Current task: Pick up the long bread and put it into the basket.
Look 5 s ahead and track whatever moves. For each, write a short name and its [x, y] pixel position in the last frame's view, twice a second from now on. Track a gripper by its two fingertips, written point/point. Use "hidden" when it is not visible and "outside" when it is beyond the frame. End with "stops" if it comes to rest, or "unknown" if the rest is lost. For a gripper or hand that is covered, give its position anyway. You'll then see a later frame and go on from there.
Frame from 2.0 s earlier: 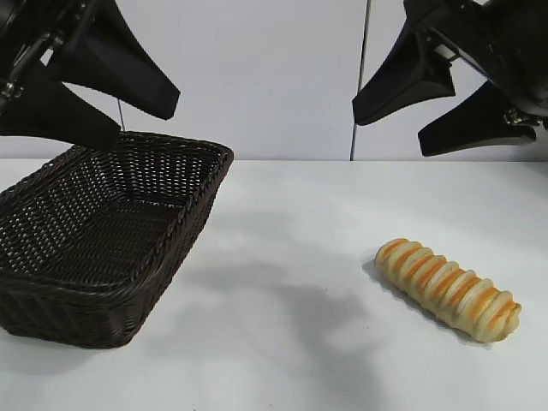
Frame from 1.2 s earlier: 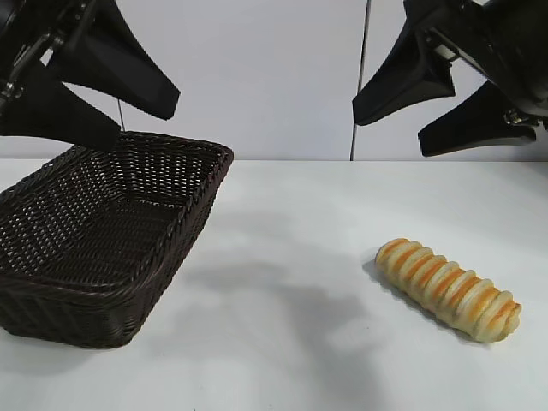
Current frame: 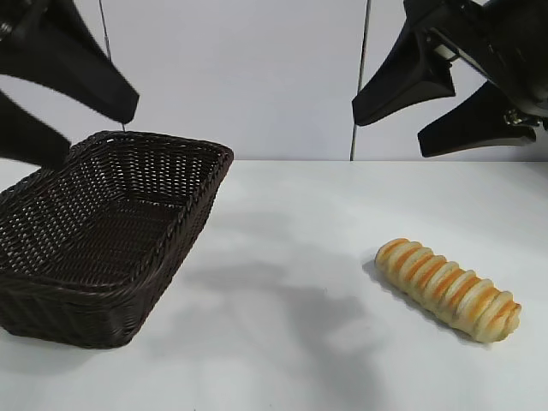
dark brown wicker basket: [104, 237] [104, 237] [104, 237] [105, 237] [125, 234] [140, 215] [148, 200] [174, 219] [198, 237] [199, 244] [201, 250]
left gripper: [132, 112]/[63, 159] [86, 164]/[5, 242] [89, 215]/[13, 287] [92, 264]/[22, 330] [71, 276]/[38, 313] [44, 258]/[26, 282] [36, 235]/[19, 252] [63, 239]/[41, 252] [89, 242]/[61, 252] [104, 227]/[56, 244] [120, 212]/[51, 236]
right gripper: [356, 115]/[421, 146] [356, 116]/[421, 147] [356, 116]/[421, 148] [355, 117]/[420, 148] [354, 120]/[419, 152] [353, 123]/[419, 156] [353, 126]/[419, 159] [353, 129]/[419, 161] stops

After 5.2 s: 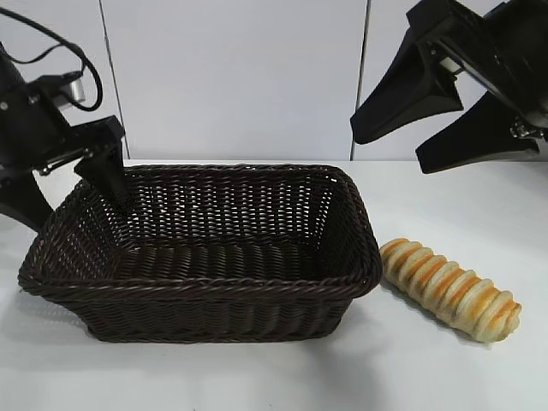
long striped bread: [448, 289] [448, 289] [448, 289] [448, 289] [448, 289] [448, 289] [448, 289] [448, 289] [449, 287] [456, 279] [463, 271]
left gripper: [125, 207]/[50, 233] [111, 152]/[36, 184] [98, 96]/[22, 135] [101, 84]/[25, 130] [139, 137]/[64, 181] [158, 161]/[83, 201] stops
right gripper: [354, 134]/[420, 164] [354, 135]/[420, 165] [354, 136]/[420, 166] [354, 139]/[420, 168] [354, 141]/[420, 171] [353, 135]/[418, 163] [369, 139]/[433, 156] [426, 193]/[489, 181] [438, 249]/[492, 226] [447, 260]/[491, 238] [457, 272]/[490, 250]

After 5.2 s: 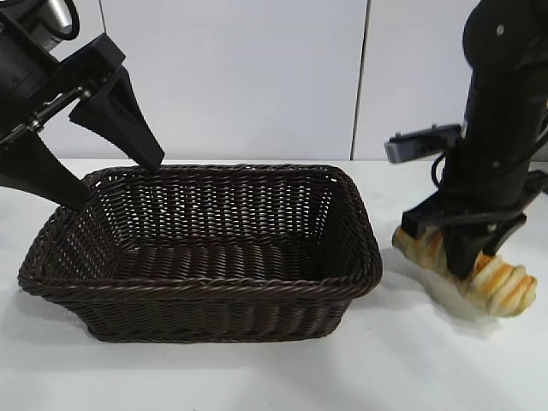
long striped bread: [465, 268] [457, 174] [387, 137] [337, 165] [303, 207] [268, 249] stops
right gripper: [460, 276]/[490, 253] [451, 182]/[485, 160] [380, 145]/[417, 126] [322, 169]/[364, 152] [275, 205]/[324, 189] [229, 240]/[284, 225] [273, 151]/[330, 147] [293, 132]/[350, 138] [294, 143]/[351, 148] [295, 152]/[351, 157] [295, 152]/[351, 157]

